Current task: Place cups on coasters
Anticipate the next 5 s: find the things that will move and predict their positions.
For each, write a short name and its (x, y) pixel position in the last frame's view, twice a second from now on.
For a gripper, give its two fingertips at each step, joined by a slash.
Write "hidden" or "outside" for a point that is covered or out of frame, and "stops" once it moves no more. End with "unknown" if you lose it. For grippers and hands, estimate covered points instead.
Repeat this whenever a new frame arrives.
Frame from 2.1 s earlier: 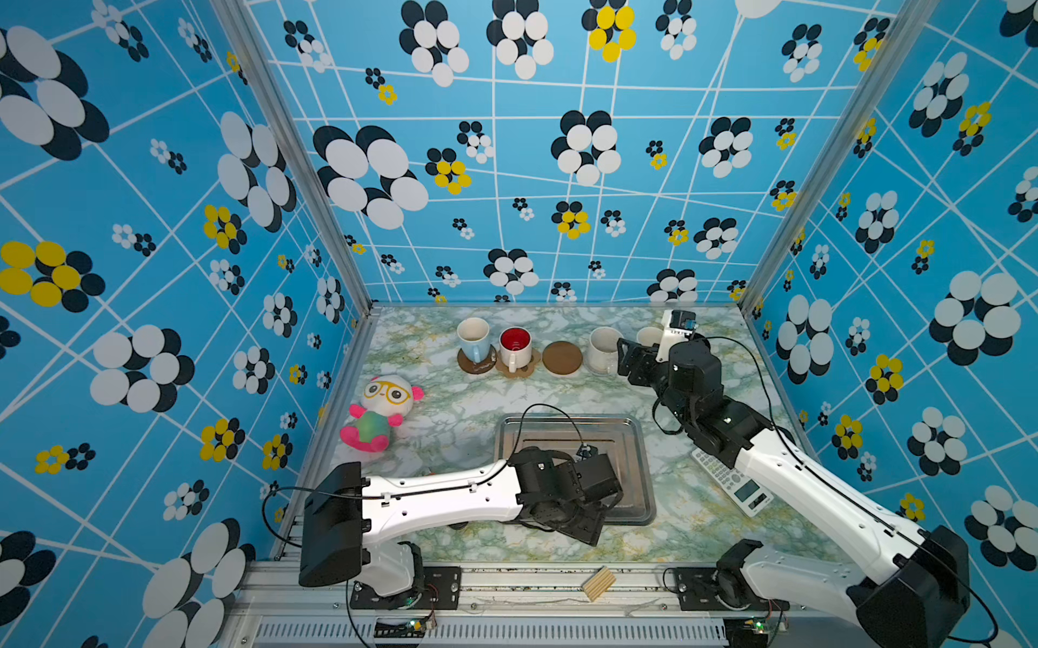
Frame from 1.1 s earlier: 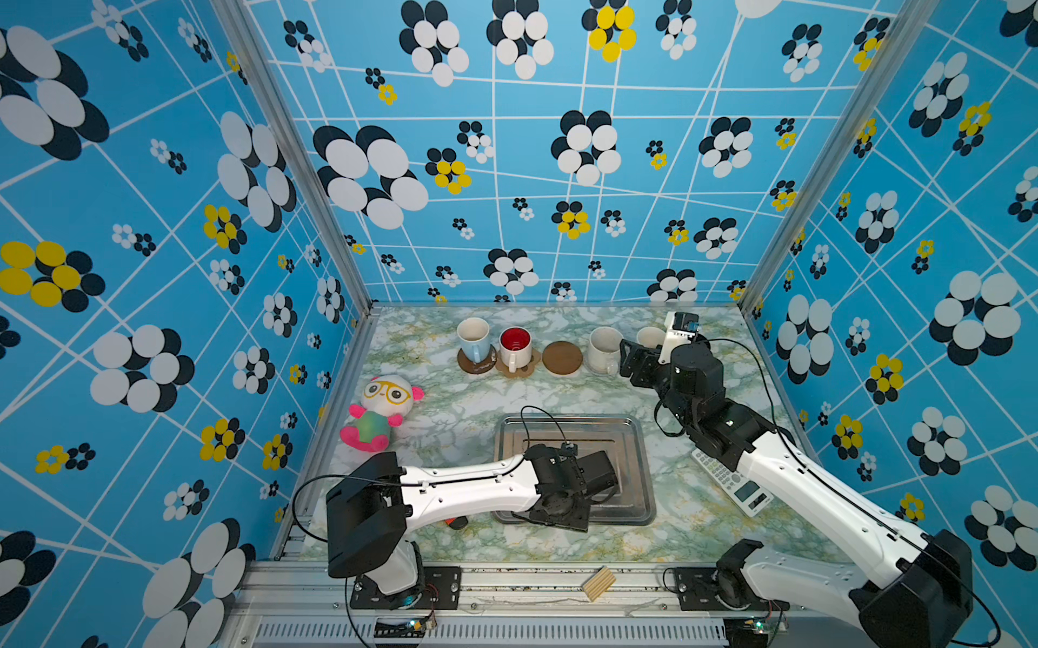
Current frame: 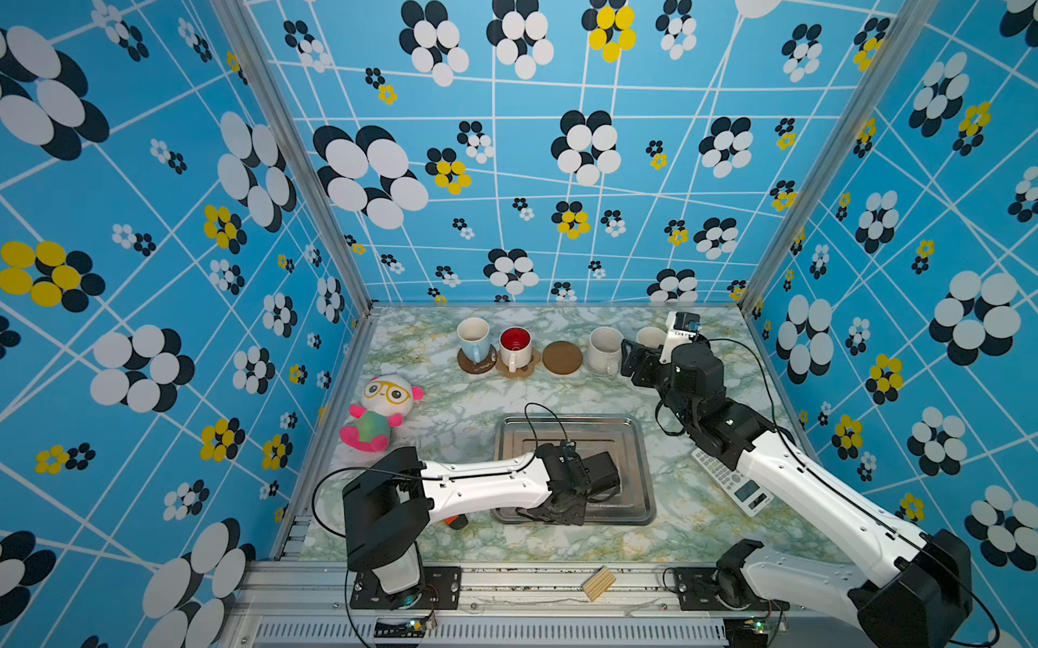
robot's left gripper: (554, 510)/(561, 511) (556, 495)/(563, 497) (554, 438)/(560, 439) (560, 379)/(566, 380) (556, 367)/(562, 368) (552, 369)/(558, 370) (555, 369)/(561, 370) (558, 368)/(563, 368) (558, 367)/(567, 367) (555, 362)/(566, 362) (514, 335)/(541, 338)
robot's right gripper: (624, 342)/(658, 348) (626, 343)/(661, 349) (634, 349)/(671, 355) (646, 340)/(688, 345) (654, 331)/(699, 335) (653, 333)/(699, 336) (653, 334)/(699, 337) (653, 334)/(698, 337) (653, 334)/(698, 337) (655, 336)/(701, 339) (676, 346)/(727, 347)

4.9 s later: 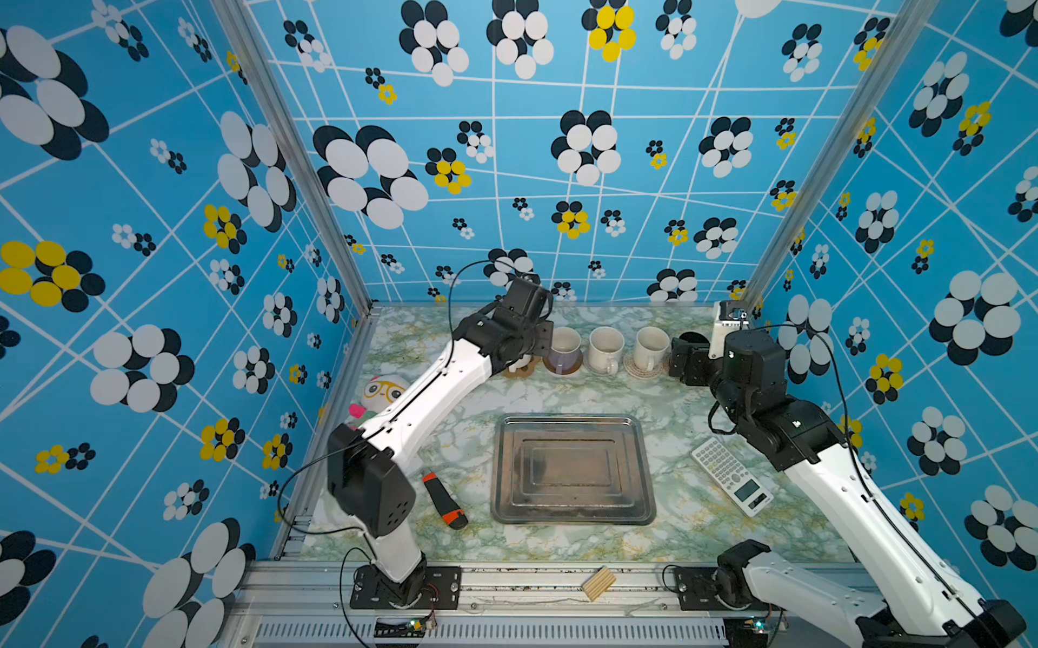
robot's left gripper: (526, 334)/(548, 336) (432, 373)/(473, 373) (402, 399)/(444, 395) (406, 397)/(446, 395) stops
robot's right gripper: (674, 341)/(725, 342) (679, 400)/(724, 401) (681, 398)/(723, 402) (675, 394)/(715, 397) stops

